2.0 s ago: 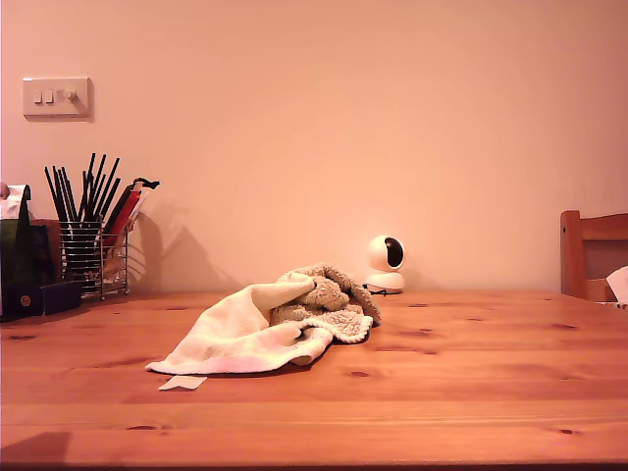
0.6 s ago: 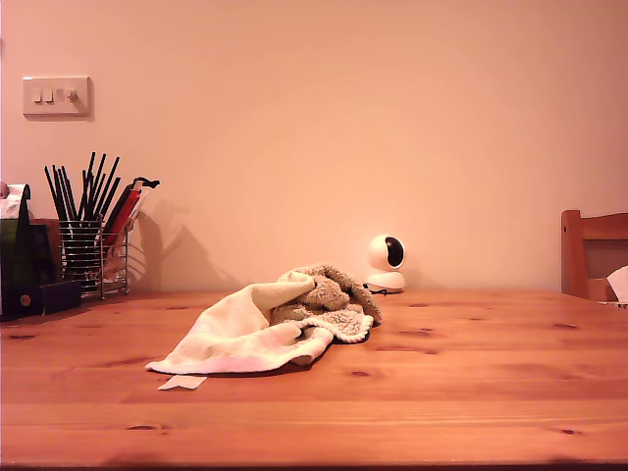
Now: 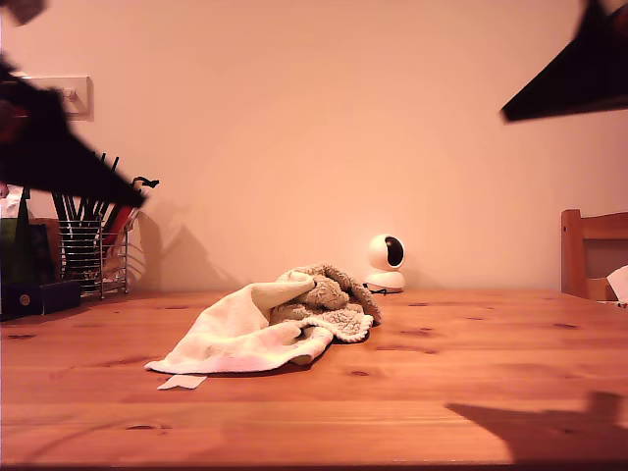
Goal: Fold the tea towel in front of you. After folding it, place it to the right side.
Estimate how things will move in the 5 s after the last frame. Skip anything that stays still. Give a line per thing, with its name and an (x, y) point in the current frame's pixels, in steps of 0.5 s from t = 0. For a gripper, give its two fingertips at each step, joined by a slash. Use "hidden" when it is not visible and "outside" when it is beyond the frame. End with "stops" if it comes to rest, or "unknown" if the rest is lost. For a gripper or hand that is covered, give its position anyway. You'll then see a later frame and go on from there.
beige fluffy towel: (326, 302) (326, 302) (326, 302) (326, 302) (326, 302) (325, 302) (323, 302) (320, 302) (319, 283) (316, 268) (312, 265)
white cloth with tag: (251, 330) (251, 330) (251, 330) (251, 330) (251, 330) (251, 330) (250, 330) (248, 330) (242, 332) (237, 334) (234, 336)
robot's left gripper: (141, 203)/(141, 203) (192, 225)/(193, 225) (214, 204)/(214, 204) (215, 203)/(215, 203) (222, 193)/(222, 193) (232, 189)/(232, 189) (237, 188)/(237, 188) (234, 193)/(234, 193) (228, 197)/(228, 197) (230, 204)/(244, 206) (256, 245)/(277, 256)
robot's right gripper: (504, 116)/(504, 117) (439, 213)/(440, 206) (388, 263)/(383, 237) (388, 336)/(374, 306) (393, 341)/(378, 314) (381, 341)/(366, 314) (362, 341)/(352, 321) (344, 331)/(342, 328) (338, 283)/(337, 281) (316, 227)/(315, 225) (309, 216)/(309, 214)

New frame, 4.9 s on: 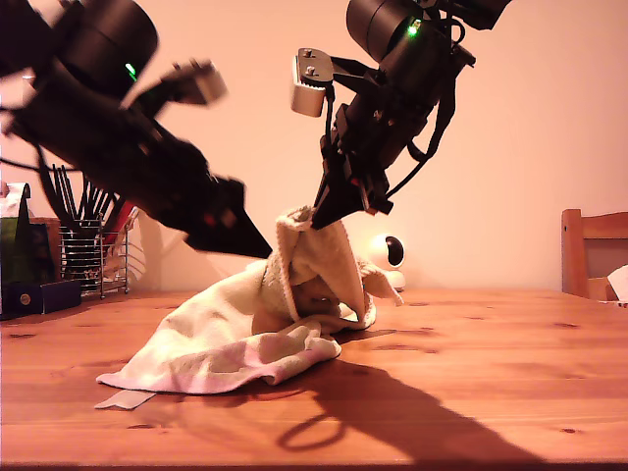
beige fluffy towel: (313, 267) (309, 258) (309, 261) (308, 261) (286, 232) (275, 220) (279, 206) (275, 214) (275, 216) (288, 191) (295, 175)
white cloth with tag: (234, 336) (231, 338) (230, 339) (228, 341) (224, 357) stops
robot's left gripper: (251, 243)/(271, 252) (268, 239)/(294, 245) (284, 263)/(302, 265) (283, 272)/(284, 273) (234, 149)/(235, 149) (245, 102)/(246, 103) (244, 105)/(244, 105) (247, 101)/(248, 101) (253, 99)/(254, 99) (264, 82)/(265, 82) (268, 48)/(268, 48)
robot's right gripper: (311, 226)/(311, 224) (305, 204)/(305, 202) (305, 204)/(305, 202) (314, 204)/(314, 202) (318, 175)/(318, 174) (299, 159)/(302, 155) (274, 71)/(283, 66) (259, 66)/(271, 63) (245, 64)/(259, 64) (266, 79)/(279, 79) (293, 90)/(299, 89)

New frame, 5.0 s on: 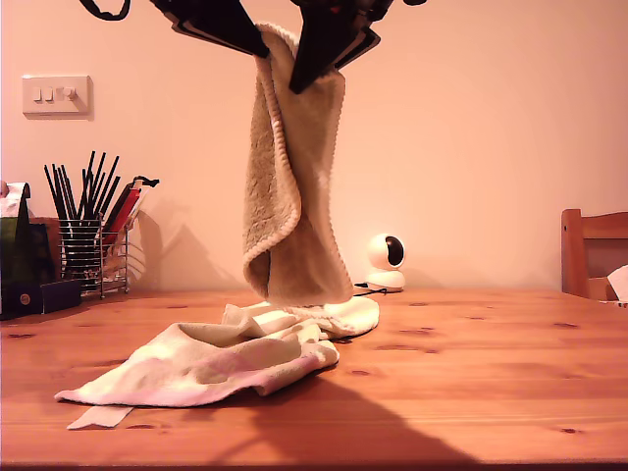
beige fluffy towel: (295, 175) (298, 206) (300, 219) (299, 222) (303, 198) (321, 205) (339, 211) (337, 213) (338, 214) (337, 225) (336, 238)
robot's left gripper: (268, 48)/(268, 48) (263, 97)/(263, 97) (266, 113)/(267, 113) (264, 117)/(264, 117) (254, 128)/(271, 122) (299, 197)/(322, 181) (310, 235)/(336, 220) (367, 189)/(391, 177) (349, 203)/(377, 198) (296, 238)/(312, 238) (245, 224)/(256, 224)
robot's right gripper: (293, 90)/(299, 89) (296, 93)/(303, 91) (299, 96)/(307, 92) (308, 97)/(309, 97) (319, 51)/(319, 51) (318, 48)/(318, 48) (332, 53)/(333, 53) (347, 58)/(348, 57) (359, 65)/(359, 65) (361, 67)/(362, 67) (381, 86)/(382, 86)

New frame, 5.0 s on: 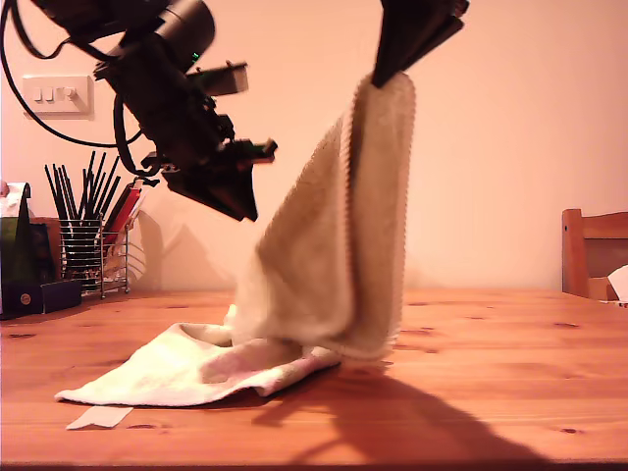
beige fluffy towel: (336, 239) (330, 285) (345, 293) (353, 290) (353, 290) (350, 287) (343, 281) (335, 275) (334, 277) (338, 287) (341, 296)
robot's left gripper: (246, 220)/(257, 220) (267, 238)/(277, 234) (320, 215)/(331, 208) (342, 305)/(382, 307) (330, 310)/(357, 334) (339, 327)/(356, 360) (346, 344)/(348, 347) (335, 216)/(335, 217) (306, 287)/(306, 288) (305, 275)/(306, 275) (312, 265)/(313, 266)
robot's right gripper: (379, 86)/(380, 86) (326, 208)/(327, 208) (372, 202)/(373, 202) (389, 208)/(390, 208) (405, 207)/(406, 207) (408, 205)/(409, 205) (408, 205)/(409, 205) (406, 205)/(407, 205) (405, 205)/(406, 205) (400, 205)/(401, 205) (391, 204)/(392, 204)

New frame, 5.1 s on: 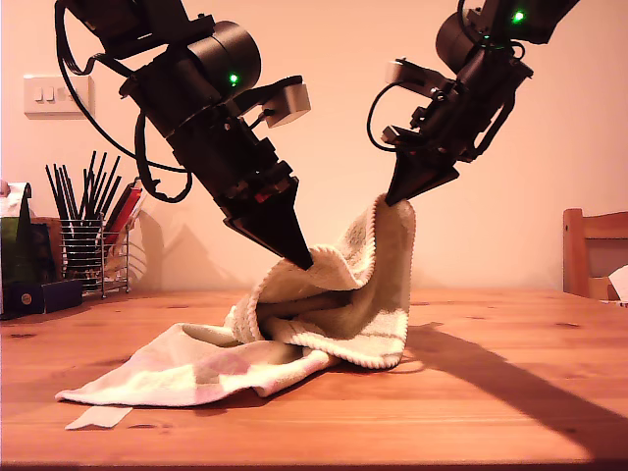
beige fluffy towel: (339, 296) (327, 280) (279, 223) (270, 200) (251, 180) (269, 194) (269, 233) (269, 271) (280, 299) (278, 319) (255, 300)
white cloth with tag: (224, 358) (224, 358) (224, 358) (224, 358) (224, 358) (224, 358) (224, 358) (223, 358) (211, 369) (194, 384) (194, 384)
robot's left gripper: (312, 265)/(312, 265) (267, 194)/(268, 194) (186, 138)/(186, 139) (174, 103)/(175, 103) (167, 66)/(168, 66) (189, 108)/(190, 108) (174, 168)/(175, 168) (185, 209)/(186, 208) (150, 276)/(151, 275) (165, 250)/(166, 249) (140, 239)/(141, 239)
robot's right gripper: (389, 204)/(390, 204) (391, 207)/(392, 207) (365, 153)/(366, 153) (357, 111)/(358, 111) (361, 101)/(362, 101) (366, 79)/(367, 79) (358, 170)/(359, 170) (374, 212)/(374, 212) (417, 257)/(418, 258) (434, 307)/(435, 308) (372, 278)/(373, 279)

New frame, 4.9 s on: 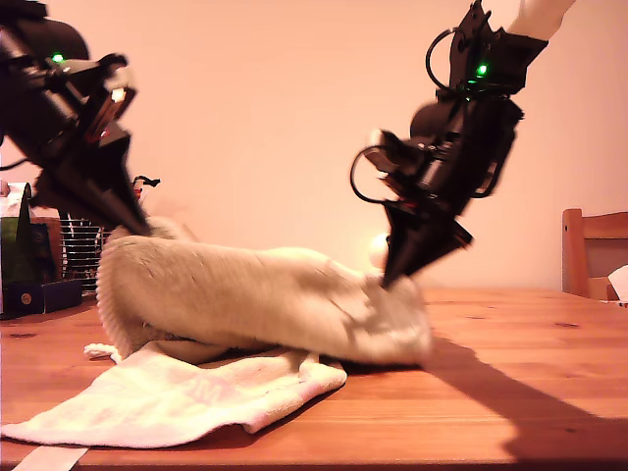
beige fluffy towel: (257, 299) (251, 303) (253, 310) (253, 318) (252, 324) (258, 323) stops
robot's left gripper: (147, 240)/(148, 239) (139, 290)/(140, 289) (129, 301)/(131, 301) (95, 310)/(113, 308) (89, 326)/(111, 317) (107, 321)/(129, 309) (120, 269)/(141, 257) (129, 319)/(153, 308) (128, 332)/(153, 326) (140, 341)/(151, 339) (162, 321)/(163, 321)
robot's right gripper: (382, 289)/(383, 290) (357, 256)/(358, 256) (338, 263)/(339, 263) (332, 275)/(343, 275) (331, 254)/(347, 256) (349, 273)/(366, 276) (376, 291)/(392, 295) (386, 295)/(403, 299) (386, 317)/(403, 321) (380, 339)/(396, 346) (387, 342)/(388, 342)

